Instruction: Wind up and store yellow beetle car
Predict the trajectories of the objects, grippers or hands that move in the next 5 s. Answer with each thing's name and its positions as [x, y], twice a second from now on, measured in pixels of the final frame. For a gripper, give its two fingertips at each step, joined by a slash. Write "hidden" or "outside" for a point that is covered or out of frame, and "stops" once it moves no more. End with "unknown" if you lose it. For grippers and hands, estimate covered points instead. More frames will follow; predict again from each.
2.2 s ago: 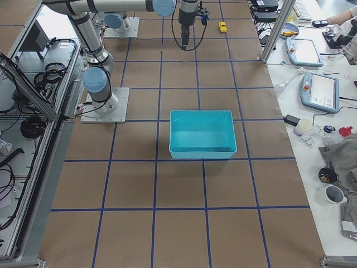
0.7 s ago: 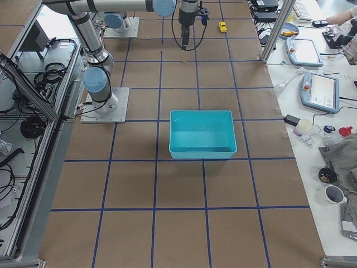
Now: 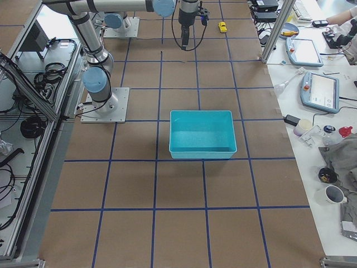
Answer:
robot's left gripper: outside outside outside outside outside outside outside outside outside [208, 5]/[205, 11] [221, 11]/[212, 16]

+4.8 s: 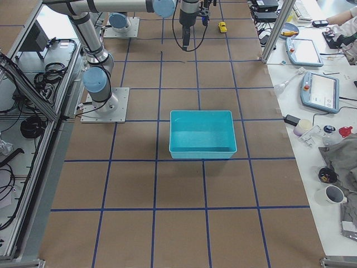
robot's left gripper: [215, 8]/[209, 14] [225, 14]/[215, 18] [230, 19]/[219, 21] [230, 24]/[219, 24] [229, 27]/[219, 26] [228, 27]/[220, 27] [227, 28]/[222, 28] stops

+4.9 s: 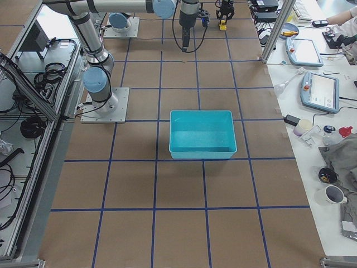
yellow beetle toy car: [223, 25] [222, 24] [222, 22] [221, 21] [221, 20] [221, 19] [221, 22] [223, 39] [226, 56] [230, 85] [232, 96]
robot's left gripper: [226, 26]/[221, 26] [225, 25]/[221, 25] [225, 23]/[220, 23] [225, 22]/[220, 22] [224, 21]/[219, 20] [224, 20]/[219, 20] [224, 20]/[219, 20] [227, 18]/[216, 18] stops

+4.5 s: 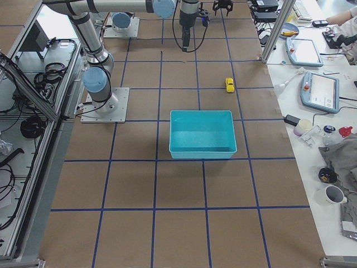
yellow beetle toy car: [230, 85] [232, 96] [233, 107] [235, 116] stops
robot's left gripper: [227, 18]/[217, 17] [227, 17]/[217, 17] [229, 11]/[218, 12] outside/[219, 4] outside outside outside outside stops
robot's right gripper: [184, 41]/[184, 52] [184, 42]/[184, 52] [188, 44]/[190, 55] [197, 57]/[206, 67] [214, 74]/[229, 79] [220, 95]/[236, 99] [226, 106]/[242, 110] [226, 110]/[241, 113] [227, 111]/[242, 114] [227, 113]/[241, 116] [230, 113]/[238, 115]

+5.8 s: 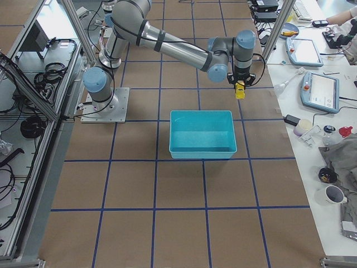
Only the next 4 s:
yellow beetle toy car: [240, 90] [227, 103] [214, 115] [204, 126] [199, 134] [198, 136] stops
robot's right gripper: [235, 89]/[244, 90] [222, 88]/[232, 90] [208, 110]/[218, 112] [197, 124]/[205, 127] [194, 131]/[202, 134] [192, 129]/[207, 133] [190, 111]/[207, 118] [190, 77]/[197, 91] [189, 54]/[190, 67]

